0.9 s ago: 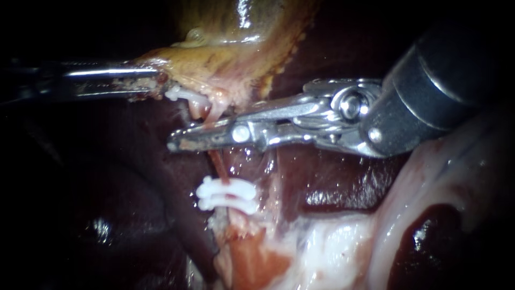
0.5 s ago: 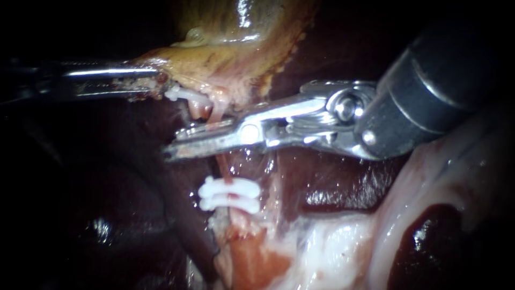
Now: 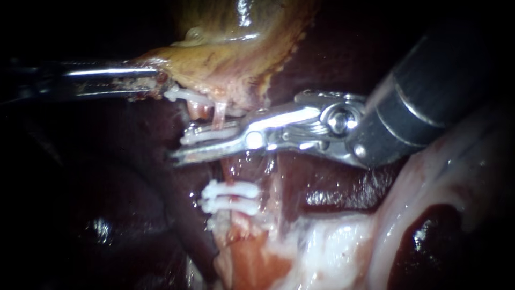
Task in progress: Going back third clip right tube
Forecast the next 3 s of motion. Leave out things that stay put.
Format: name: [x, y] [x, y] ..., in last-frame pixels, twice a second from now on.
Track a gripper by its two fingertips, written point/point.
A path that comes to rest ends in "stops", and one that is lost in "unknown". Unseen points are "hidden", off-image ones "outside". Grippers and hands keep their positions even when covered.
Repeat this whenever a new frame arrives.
white surgical clip: [209, 135] [226, 128] stops
right gripper: [185, 129]/[171, 160] [194, 125]/[188, 158] [195, 124]/[190, 153] [194, 125]/[192, 154] [222, 123]/[222, 161] [280, 126]/[281, 177] [303, 134]/[305, 186]

